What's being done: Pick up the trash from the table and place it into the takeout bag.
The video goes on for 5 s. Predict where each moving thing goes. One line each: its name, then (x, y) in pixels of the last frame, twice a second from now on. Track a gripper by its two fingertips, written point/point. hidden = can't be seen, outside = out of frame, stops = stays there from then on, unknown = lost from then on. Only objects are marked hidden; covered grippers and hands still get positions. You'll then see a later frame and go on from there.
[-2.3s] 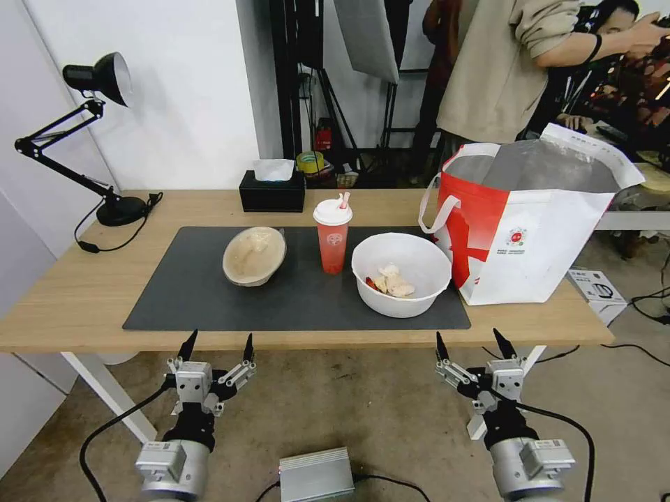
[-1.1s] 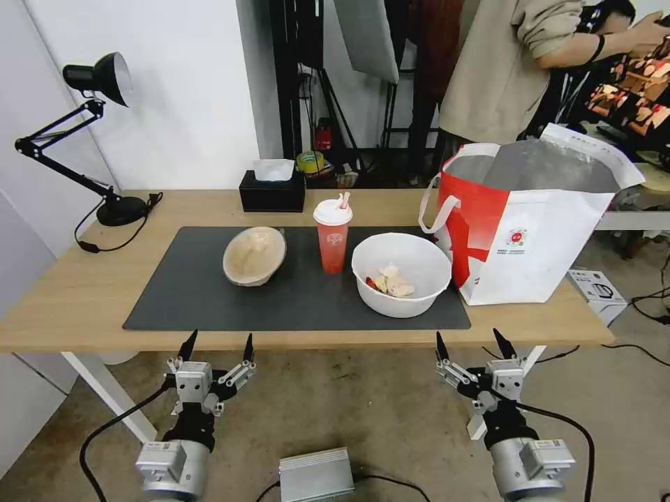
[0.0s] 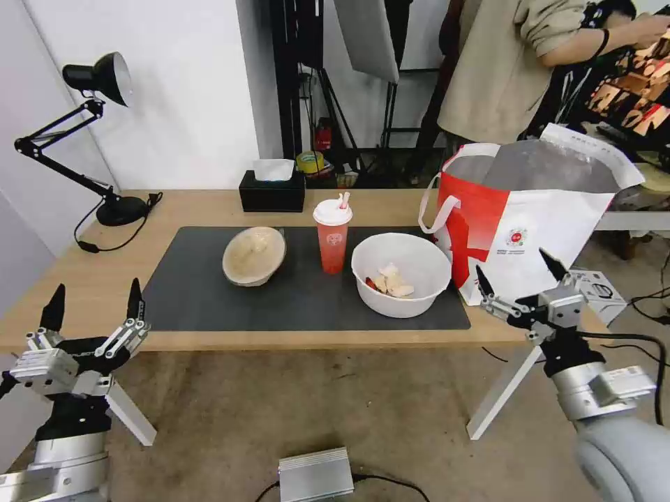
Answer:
robot's left gripper: (60, 291)/(137, 283) (81, 291)/(155, 287) (103, 293)/(174, 292) (112, 300)/(180, 299) (115, 308)/(181, 307) (124, 308)/(188, 310) (129, 313)/(191, 315) (131, 319)/(192, 321) stops
robot's right gripper: (541, 252)/(478, 268) (511, 242)/(451, 268) (465, 246)/(415, 281) (418, 242)/(379, 283) (407, 244)/(374, 285) (405, 252)/(378, 290) (391, 264)/(368, 299) (393, 274)/(372, 308) (399, 279)/(378, 313) (399, 278)/(378, 310) (394, 284)/(377, 310)

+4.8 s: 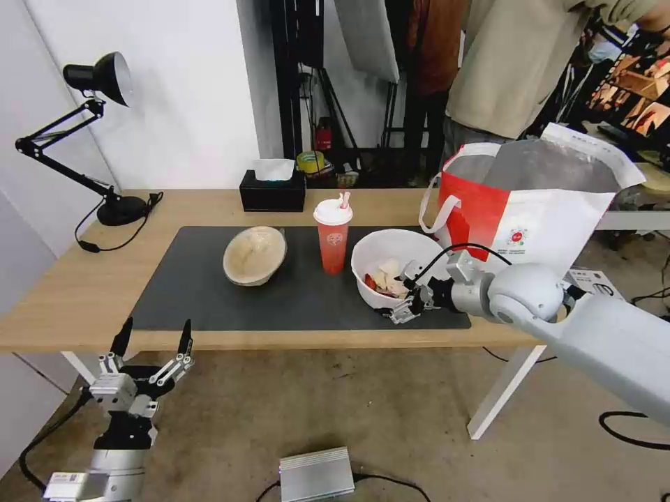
white plastic bowl with food scraps: (400, 271) (407, 263) (406, 261) (397, 266) (402, 271) (409, 271) (415, 268) (420, 253) (440, 210) (479, 169) (517, 128)
robot's right gripper: (398, 280)/(377, 312) (388, 291)/(378, 306) (381, 300)/(381, 300) (376, 300)/(376, 300) (374, 298)/(374, 298) (380, 298)/(380, 298) (383, 302)/(383, 302) (387, 298)/(387, 298) (408, 256)/(408, 257) (453, 176)/(453, 177) (492, 142)/(491, 143)

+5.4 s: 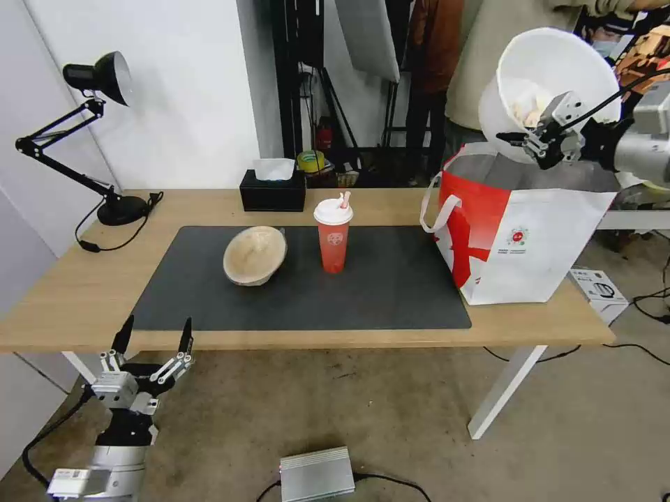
white plastic bowl with food scraps: (549, 95) (542, 114) (539, 132) (540, 138) (538, 142) (535, 145) (514, 183) hidden hidden hidden hidden
robot's left gripper: (131, 320)/(190, 322) (134, 324)/(192, 325) (137, 326)/(194, 327) (139, 328)/(196, 329) (142, 329)/(199, 330) (144, 328)/(201, 331) (144, 328)/(201, 330) (145, 328)/(202, 331) (142, 327)/(199, 329) stops
robot's right gripper: (500, 135)/(500, 135) (497, 147)/(497, 147) (496, 164)/(496, 164) (498, 171)/(498, 171) (504, 166)/(497, 174) (516, 152)/(493, 180) (523, 144)/(491, 183) (525, 140)/(492, 180) (528, 128)/(492, 168) (523, 125)/(477, 159) (520, 138)/(464, 165)

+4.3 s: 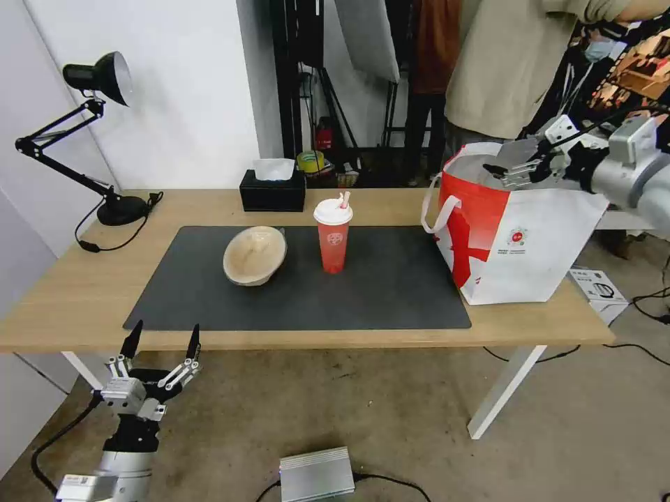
robot's right gripper: (526, 128)/(485, 166) (524, 123)/(469, 150) (511, 167)/(454, 191) (507, 212)/(449, 232) (503, 250)/(445, 266) (507, 276)/(447, 292) (502, 294)/(443, 311) (499, 298)/(441, 315) (489, 298)/(433, 317) (458, 284)/(406, 308) (433, 283)/(386, 310)

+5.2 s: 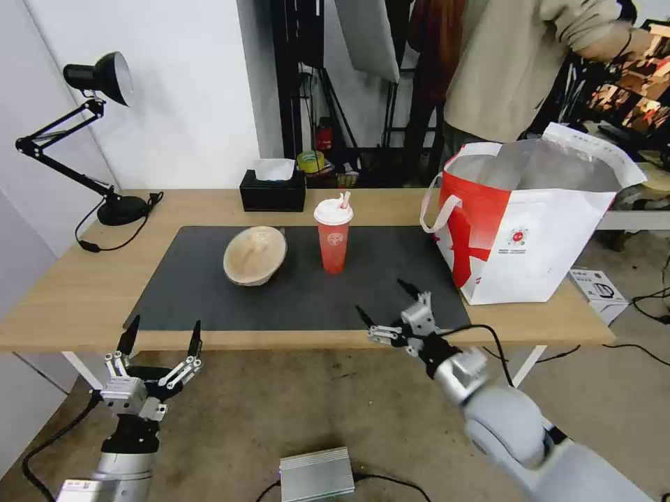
red cup with white lid and straw: (333, 233) (333, 233) (333, 233) (333, 233) (333, 233) (333, 233) (333, 233) (335, 232) (333, 231) (335, 209) (339, 181)
robot's left gripper: (137, 318)/(200, 323) (132, 323)/(195, 326) (131, 321)/(194, 325) (125, 327)/(188, 330) stops
robot's right gripper: (416, 285)/(372, 312) (390, 266)/(353, 288) (369, 256)/(335, 276) (355, 248)/(321, 267) (352, 242)/(318, 260) (353, 243)/(320, 259) (351, 243)/(319, 259) (342, 246)/(322, 256) (333, 247)/(325, 251) (327, 230)/(324, 232) (335, 201)/(332, 203)

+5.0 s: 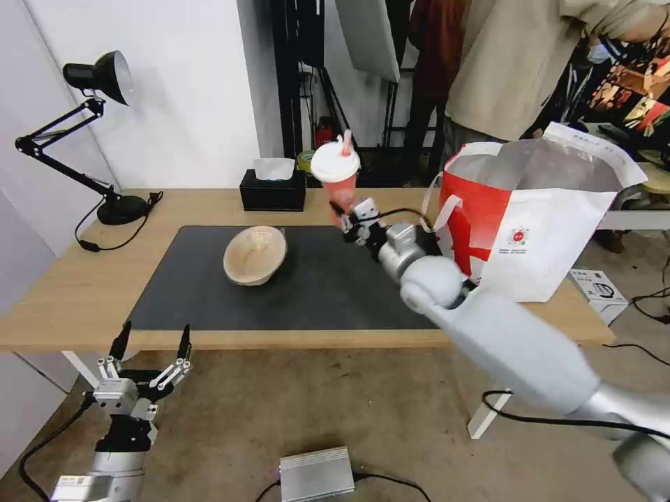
red cup with white lid and straw: (339, 181) (395, 116) (444, 85) (487, 76) (531, 67) (527, 96) (523, 125) (520, 148) hidden hidden hidden
robot's left gripper: (128, 326)/(188, 328) (133, 323)/(194, 325) (136, 322)/(197, 326) (139, 319)/(199, 324) (141, 319)/(201, 324) (133, 326)/(194, 329) stops
robot's right gripper: (335, 201)/(332, 203) (378, 146)/(374, 149) (451, 98)/(447, 101) (511, 89)/(508, 94) (538, 92)/(535, 96) (526, 114)/(524, 118) (533, 144)/(532, 148) (546, 158)/(546, 161) (544, 158)/(543, 162) (545, 149)/(540, 171) (554, 136)/(542, 179)

